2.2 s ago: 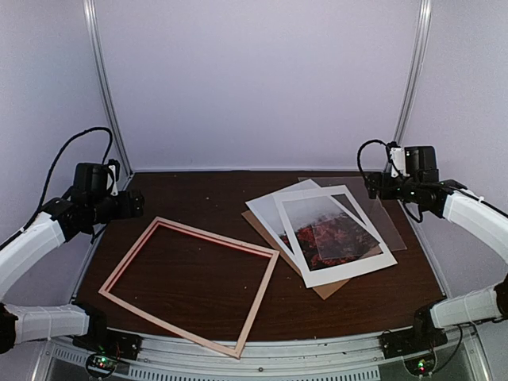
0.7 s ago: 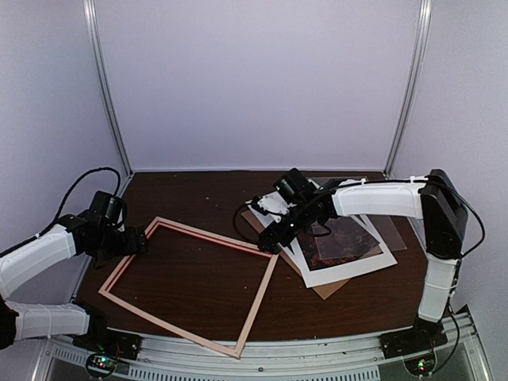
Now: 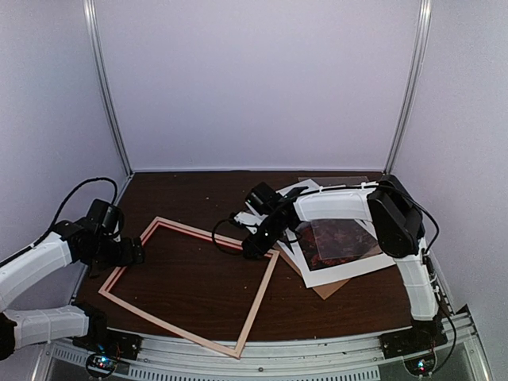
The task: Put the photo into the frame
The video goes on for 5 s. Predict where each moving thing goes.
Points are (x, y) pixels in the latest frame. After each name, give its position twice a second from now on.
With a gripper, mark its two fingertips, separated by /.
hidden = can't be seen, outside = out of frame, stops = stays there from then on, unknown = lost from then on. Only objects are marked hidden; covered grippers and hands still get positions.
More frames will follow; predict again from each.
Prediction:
wooden picture frame: (191, 276) (191, 253) (208, 241) (206, 245) (207, 247) stops
red forest photo: (310, 222) (310, 221) (313, 221) (313, 221) (314, 220) (318, 220) stops
robot's left gripper: (116, 261)/(144, 255) (114, 269)/(142, 262) (125, 268)/(153, 263) (143, 259)/(162, 257) (152, 259)/(161, 259) (155, 255)/(161, 255) (150, 238)/(167, 239) (156, 226)/(179, 226) (183, 217)/(206, 216) (218, 213)/(241, 215) (255, 219)/(274, 224)
robot's right gripper: (246, 258)/(257, 246) (256, 250)/(260, 247) (270, 254)/(275, 253) (264, 269)/(274, 267) (272, 270)/(290, 265) (323, 230)/(343, 228) (374, 215)/(400, 222) (386, 223)/(409, 232) (385, 223)/(405, 232) (378, 230)/(392, 238) (373, 224)/(384, 233)

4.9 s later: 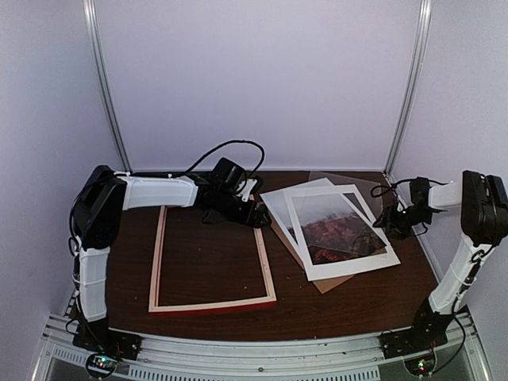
clear plastic sheet: (344, 212) (342, 211) (340, 211) (338, 209) (336, 208) (334, 207) (333, 207) (333, 207) (332, 207) stops
white mat border: (337, 228) (335, 227) (335, 227) (334, 226) (332, 225) (331, 226) (329, 227) stops
robot's left gripper: (251, 219)/(270, 223) (282, 222)/(299, 227) (293, 233)/(309, 237) (296, 236)/(311, 238) (295, 237)/(308, 239) (294, 238)/(306, 240) (293, 238)/(305, 242) (292, 239)/(304, 243) (280, 225)/(295, 226) (281, 219)/(296, 218) (284, 222)/(297, 220)
robot's right gripper: (373, 225)/(385, 234) (372, 221)/(383, 231) (370, 219)/(381, 229) (369, 216)/(379, 227) (368, 216)/(377, 226) (368, 212)/(376, 222) (368, 210)/(378, 222) (366, 206)/(376, 217) (363, 206)/(372, 217) (362, 206)/(371, 217) (360, 206)/(367, 217)

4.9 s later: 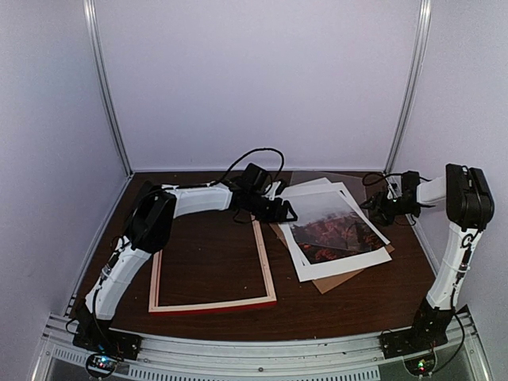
clear plastic sheet: (329, 206) (328, 206) (326, 204) (320, 202) (318, 201) (315, 200) (312, 199) stops
robot's right gripper: (360, 205)/(368, 217) (359, 205)/(366, 216) (356, 202)/(365, 213) (351, 197)/(362, 206) (347, 199)/(361, 207) (344, 198)/(358, 206) (342, 192)/(353, 202) (340, 189)/(352, 200) (341, 186)/(354, 197) (339, 186)/(349, 197) (343, 183)/(350, 193)

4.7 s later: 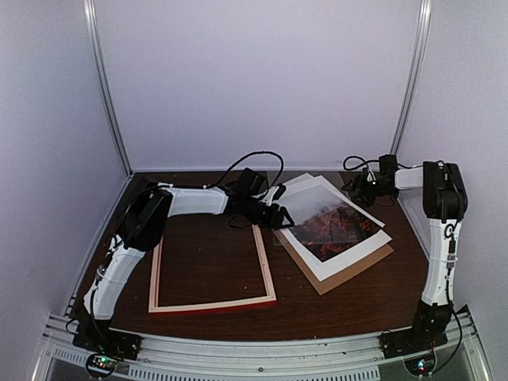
wooden picture frame: (210, 248) (210, 248) (210, 248) (210, 248) (210, 248) (210, 248) (210, 248) (210, 248) (210, 248) (215, 246) (228, 243)
clear plastic sheet: (310, 199) (310, 198) (312, 198) (313, 197) (316, 193) (318, 181) (316, 171) (310, 166) (304, 161) (297, 158) (290, 159)
white mat border: (325, 225) (325, 224) (324, 225) (323, 226) (323, 225) (324, 224) (324, 224) (324, 225) (323, 226) (326, 227) (334, 227)
red forest photo: (321, 216) (321, 215) (321, 216) (320, 217) (320, 217) (320, 217) (320, 217) (320, 217) (320, 217) (323, 218) (331, 219)
robot's left gripper: (282, 226)/(294, 226) (282, 227)/(293, 227) (281, 227)/(293, 227) (281, 227)/(293, 227) (275, 229)/(289, 229) (228, 192)/(247, 192) (170, 213)/(194, 212) (164, 213)/(188, 213) (150, 221)/(173, 220) (154, 234)/(170, 232) (169, 230)/(180, 230)
robot's right gripper: (342, 188)/(350, 199) (343, 180)/(350, 190) (345, 187)/(351, 194) (346, 195)/(349, 199) (350, 196)/(350, 197) (354, 173)/(354, 173) (345, 164)/(346, 164) (360, 163)/(360, 163) (353, 149)/(354, 149) (323, 140)/(323, 140) (318, 141)/(318, 141)

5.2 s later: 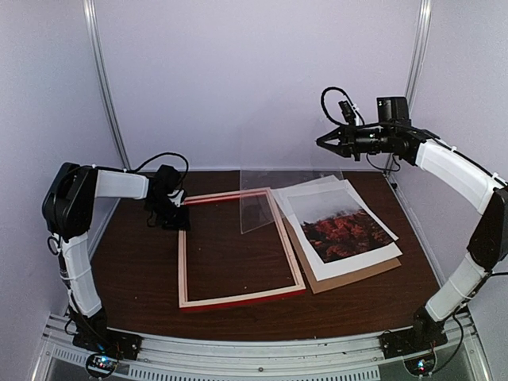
wooden picture frame: (233, 241) (242, 244) (238, 254) (243, 258) (249, 261) stops
clear plastic sheet: (287, 160) (284, 162) (280, 171) (273, 180) (265, 189) (252, 216) (247, 243) (248, 250) (249, 257) stops
white mat border: (337, 228) (347, 227) stops
red forest photo: (334, 219) (344, 219) stops
brown backing board: (333, 237) (343, 236) stops
robot's left gripper: (181, 229)/(191, 229) (192, 229)/(198, 229) (187, 236)/(195, 236) (190, 251)/(200, 250) (182, 244)/(200, 244) (140, 212)/(165, 208) (142, 213)/(169, 210) (145, 226)/(173, 224) (148, 225)/(175, 223) stops
robot's right gripper: (317, 142)/(317, 142) (315, 145)/(315, 145) (308, 151)/(309, 151) (308, 155)/(308, 155) (298, 165)/(298, 165) (272, 196)/(272, 196) (279, 250)/(279, 251) (287, 252)/(287, 253) (287, 258)/(287, 258) stops

